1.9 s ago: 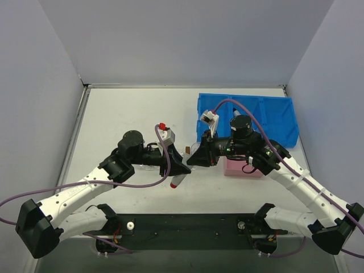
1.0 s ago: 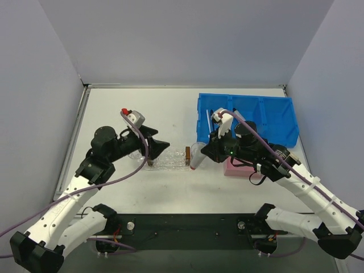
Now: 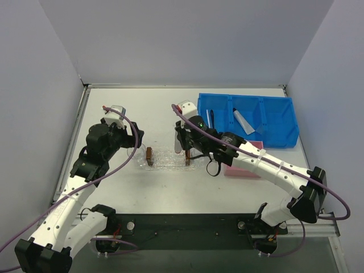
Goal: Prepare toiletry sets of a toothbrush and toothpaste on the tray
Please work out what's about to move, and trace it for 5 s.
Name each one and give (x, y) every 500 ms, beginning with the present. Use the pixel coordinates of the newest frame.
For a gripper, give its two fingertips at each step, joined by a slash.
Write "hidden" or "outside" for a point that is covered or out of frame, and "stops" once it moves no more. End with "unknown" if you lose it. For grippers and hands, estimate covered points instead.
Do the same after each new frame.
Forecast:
robot's right gripper: (178, 136)/(181, 135) (178, 138)/(180, 137) (177, 139)/(179, 138) (176, 140)/(179, 139) (176, 140)/(178, 139) (176, 140)/(178, 139) (176, 140)/(178, 139) (175, 140)/(178, 140) (177, 141)/(179, 141) (177, 143)/(179, 142) (176, 145)/(178, 144)

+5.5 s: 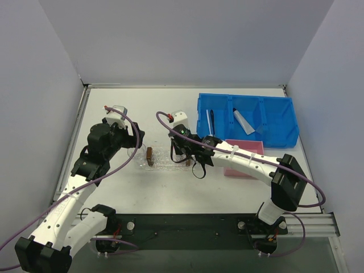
robot's left gripper: (126, 129)/(144, 132) (126, 129)/(144, 132) (127, 128)/(144, 132) (127, 128)/(144, 133) (128, 130)/(145, 134) (128, 130)/(145, 135) (128, 130)/(145, 135) (128, 130)/(145, 135) (127, 129)/(145, 134) (127, 129)/(144, 134) (139, 119)/(155, 124)
robot's right gripper: (176, 144)/(179, 143) (172, 146)/(184, 141) (181, 132)/(194, 127) (239, 114)/(250, 115) (240, 121)/(249, 120) (239, 124)/(248, 122) (240, 119)/(249, 117) (240, 126)/(247, 125) (244, 127)/(247, 126) (247, 118)/(251, 118) (239, 117)/(243, 115)

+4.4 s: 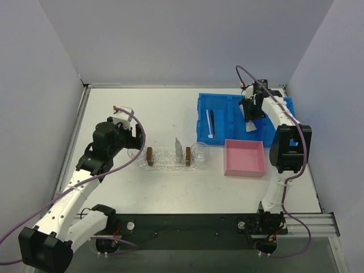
white toothpaste tube with black cap: (247, 118) (246, 113) (202, 133) (183, 140) hidden hidden (185, 148) (189, 160) (190, 164) stops
robot's left gripper: (127, 129)/(144, 134) (134, 122)/(150, 127) (164, 124)/(174, 132) (171, 130)/(179, 137) (173, 132)/(180, 138) (177, 133)/(180, 136) (178, 135)/(181, 137) (182, 142)/(183, 147) (184, 148)/(184, 154) stops
robot's right gripper: (246, 121)/(250, 120) (244, 116)/(248, 115) (207, 141)/(210, 138) (192, 151)/(194, 148) (187, 151)/(190, 147) (185, 149)/(188, 145) (183, 151)/(193, 138) (187, 161)/(195, 147) (184, 169)/(189, 157) (182, 168)/(185, 163) (182, 166)/(184, 162)

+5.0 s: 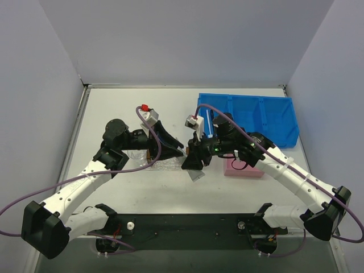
white toothpaste tube with black cap: (190, 165) (181, 144) (176, 134) (176, 134) (176, 134) (177, 133) (184, 136) (189, 140) (175, 144) (169, 143) (166, 141)
robot's left gripper: (183, 146)/(183, 153) (168, 129)/(170, 134) (159, 123)/(161, 126) (158, 122)/(160, 126) (158, 123)/(160, 126) (158, 123)/(160, 126) (152, 118)/(162, 127) (136, 118)/(153, 131) (118, 120)/(138, 126) (115, 120)/(135, 125) (115, 120)/(135, 125)
robot's right gripper: (182, 166)/(185, 161) (198, 150)/(205, 142) (194, 142)/(198, 137) (187, 141)/(189, 138) (187, 138)/(189, 135) (188, 135)/(189, 135) (202, 134)/(203, 133) (196, 138)/(198, 137) (178, 142)/(180, 141) (167, 136)/(169, 135) (164, 138)/(166, 137)

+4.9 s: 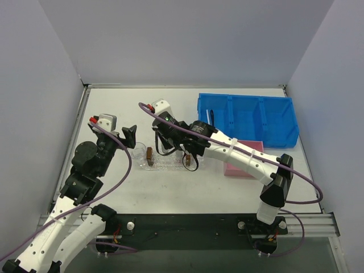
white toothpaste tube with black cap: (167, 141) (166, 141) (165, 141) (166, 143) (167, 144) (167, 144) (167, 144) (168, 146) (168, 148) stops

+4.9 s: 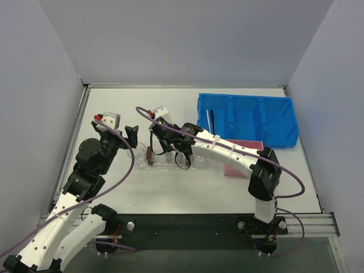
robot's left gripper: (117, 121)/(137, 125) (117, 121)/(137, 125) (109, 122)/(130, 124) (107, 124)/(127, 126) (109, 126)/(129, 128) (113, 127)/(132, 129) stops
robot's right gripper: (167, 144)/(170, 143) (164, 146)/(171, 142) (160, 145)/(171, 140) (192, 121)/(201, 119) (212, 112)/(216, 112) (214, 118)/(218, 118) (213, 124)/(216, 123) (212, 123)/(215, 123) (212, 124)/(215, 123) (212, 124)/(214, 124) (212, 116)/(214, 116)

